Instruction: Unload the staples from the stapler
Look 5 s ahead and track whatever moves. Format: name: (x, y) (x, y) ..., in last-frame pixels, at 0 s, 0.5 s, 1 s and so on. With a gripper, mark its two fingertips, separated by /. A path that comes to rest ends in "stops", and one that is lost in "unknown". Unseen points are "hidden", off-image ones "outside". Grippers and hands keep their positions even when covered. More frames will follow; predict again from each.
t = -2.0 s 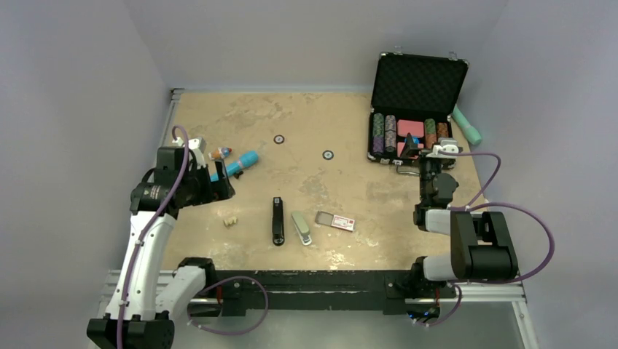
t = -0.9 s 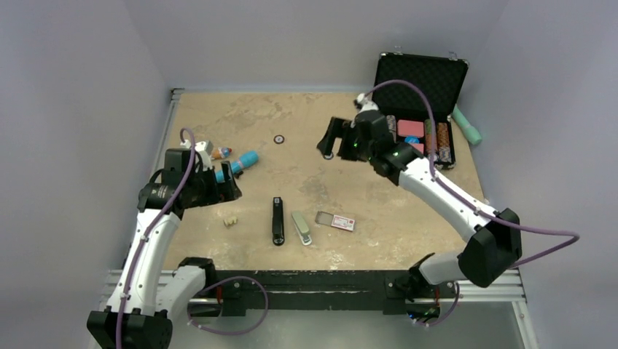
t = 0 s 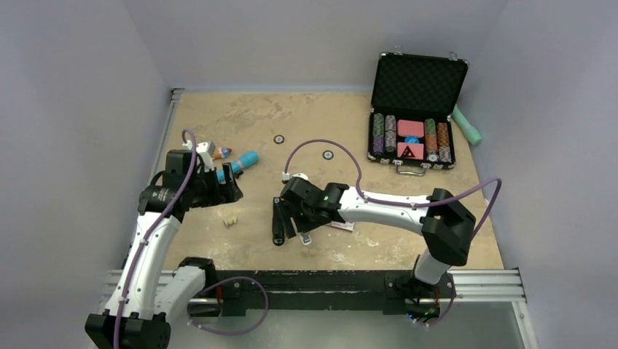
pale green stapler: (301, 228) (301, 228) (301, 227) (296, 214) hidden (300, 175) (298, 178) stops
robot's left gripper: (215, 198)/(241, 194) (216, 198)/(242, 194) (215, 198)/(242, 194) (218, 198)/(245, 195) (237, 195)/(261, 196) (235, 189)/(260, 190) (243, 182)/(267, 184) (257, 166)/(279, 176) (289, 158)/(296, 182) (296, 165)/(299, 186) (303, 168)/(305, 177)
robot's right gripper: (288, 233)/(309, 225) (294, 233)/(307, 227) (299, 232)/(307, 229) (297, 219)/(305, 215) (301, 199)/(308, 194) (301, 169)/(308, 164) (294, 181)/(301, 177) (310, 142)/(338, 140) (329, 161)/(357, 160) (337, 157)/(366, 158) (341, 161)/(370, 162)

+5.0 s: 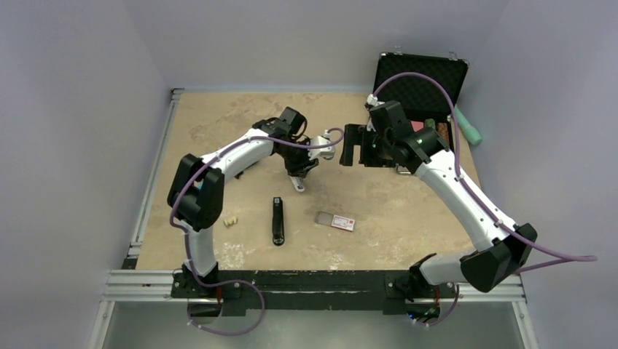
pale green stapler: (295, 177) (282, 190) (282, 190) (282, 190) (283, 190) (288, 189) (290, 178) (296, 174) (305, 175) (312, 173) (317, 172)
robot's left gripper: (304, 168)/(305, 177) (300, 178)/(300, 178) (292, 166)/(303, 181) (286, 165)/(299, 182) (284, 173)/(295, 186) (290, 181)/(292, 182) (287, 169)/(289, 171) (292, 167)/(295, 168) (302, 168)/(305, 168) (308, 167)/(312, 167) (313, 166)/(316, 166)
robot's right gripper: (341, 161)/(370, 162) (341, 162)/(369, 163) (339, 161)/(368, 163) (340, 161)/(369, 162) (339, 161)/(368, 162) (337, 162)/(366, 162) (336, 152)/(363, 155) (346, 149)/(363, 160) (320, 153)/(334, 163) (314, 154)/(328, 164) (317, 152)/(327, 159)

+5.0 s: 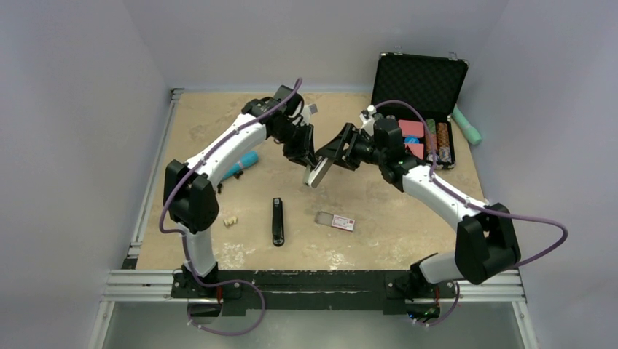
pale green stapler: (317, 172) (322, 171) (325, 175) (326, 178) (325, 178) (325, 177) (333, 164) (343, 140) (339, 122) (335, 117) (326, 108)
robot's left gripper: (313, 166)/(317, 166) (320, 165)/(323, 164) (321, 173)/(324, 171) (318, 182)/(321, 179) (319, 184)/(322, 180) (318, 184)/(321, 181) (324, 166)/(327, 163) (314, 156)/(331, 137) (290, 121)/(291, 104) (267, 100)/(279, 87) (276, 116)/(288, 112)
robot's right gripper: (317, 152)/(327, 159) (319, 157)/(328, 163) (323, 163)/(329, 167) (328, 165)/(334, 169) (328, 164)/(334, 168) (326, 166)/(332, 170) (333, 147)/(340, 151) (344, 125)/(351, 129) (339, 108)/(344, 111) (336, 104)/(340, 106) (326, 95)/(327, 96)

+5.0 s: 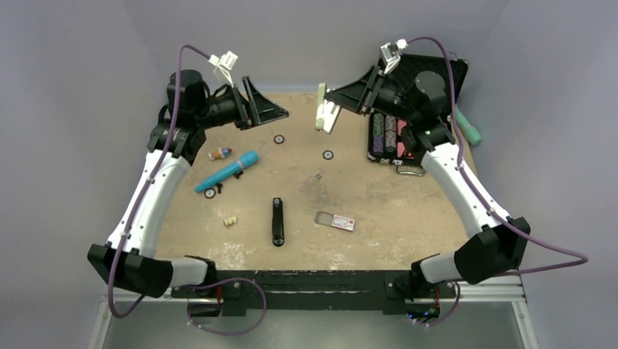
pale green stapler: (326, 108) (323, 100) (313, 105) (313, 101) (314, 102) (314, 105) (299, 107) (283, 129) (273, 151) (270, 156) (270, 156)
robot's left gripper: (276, 116)/(288, 112) (289, 106)/(297, 111) (301, 106)/(307, 111) (310, 109)/(314, 114) (316, 112)/(318, 113) (312, 115)/(316, 117) (295, 118)/(302, 118) (276, 141)/(284, 142) (272, 159)/(279, 160) (261, 163)/(281, 163) (256, 156)/(280, 155)
robot's right gripper: (326, 95)/(327, 96) (323, 86)/(321, 86) (313, 89)/(310, 89) (313, 86)/(310, 85) (313, 87)/(310, 86) (319, 90)/(313, 88) (334, 91)/(346, 99) (346, 117)/(366, 124) (348, 114)/(370, 121) (350, 110)/(374, 117) (350, 120)/(371, 128)

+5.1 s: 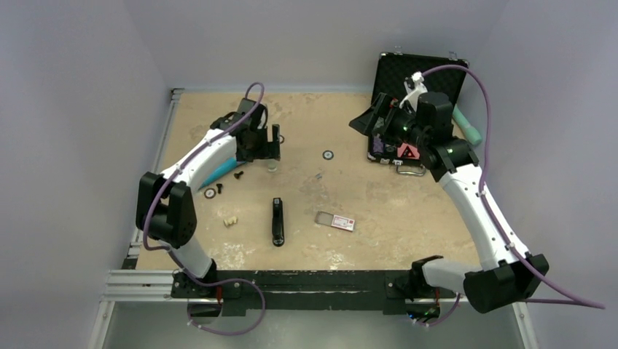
black stapler: (278, 221) (278, 221) (278, 221) (278, 221) (277, 221) (277, 222) (284, 197) (298, 156) (318, 145) (323, 128) (329, 119)
robot's left gripper: (254, 161)/(279, 159) (256, 198)/(280, 199) (262, 217)/(282, 219) (262, 223)/(281, 222) (267, 231)/(285, 231) (271, 236)/(279, 236) (282, 216)/(290, 215) (290, 174)/(298, 172) (306, 163)/(313, 162) (314, 149)/(319, 147) (322, 141)/(326, 138)
robot's right gripper: (351, 122)/(373, 130) (349, 129)/(370, 137) (355, 138)/(377, 145) (354, 144)/(376, 150) (357, 150)/(379, 156) (357, 155)/(379, 160) (355, 155)/(376, 160) (338, 152)/(347, 155) (334, 155)/(335, 153) (334, 154)/(333, 151) (333, 152)/(329, 148)

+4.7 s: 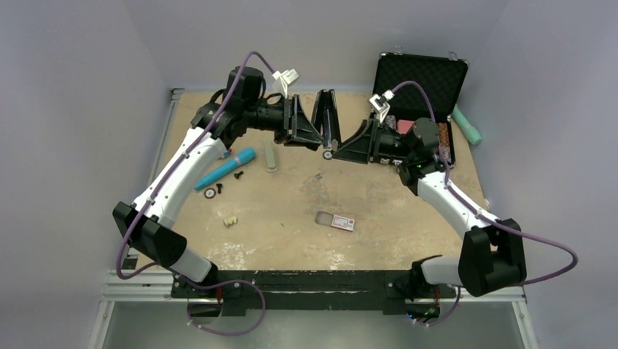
black stapler: (327, 120) (331, 118) (333, 116) (333, 121) (332, 126) (328, 132) (326, 142) (325, 145) (328, 155) (328, 159) (329, 161)
robot's left gripper: (319, 143)/(323, 140) (324, 141)/(327, 139) (326, 139)/(329, 137) (323, 145)/(326, 143) (326, 149)/(329, 149) (318, 159)/(322, 160) (309, 166)/(312, 169) (304, 165)/(308, 169) (300, 169)/(306, 174) (299, 170)/(305, 175) (293, 163)/(300, 169)
robot's right gripper: (333, 154)/(331, 151) (335, 152)/(329, 146) (335, 149)/(328, 145) (333, 145)/(327, 142) (329, 146)/(326, 146) (325, 155)/(324, 154) (326, 165)/(327, 161) (331, 166)/(335, 162) (338, 176)/(344, 172) (340, 181)/(346, 176) (339, 185)/(346, 181)

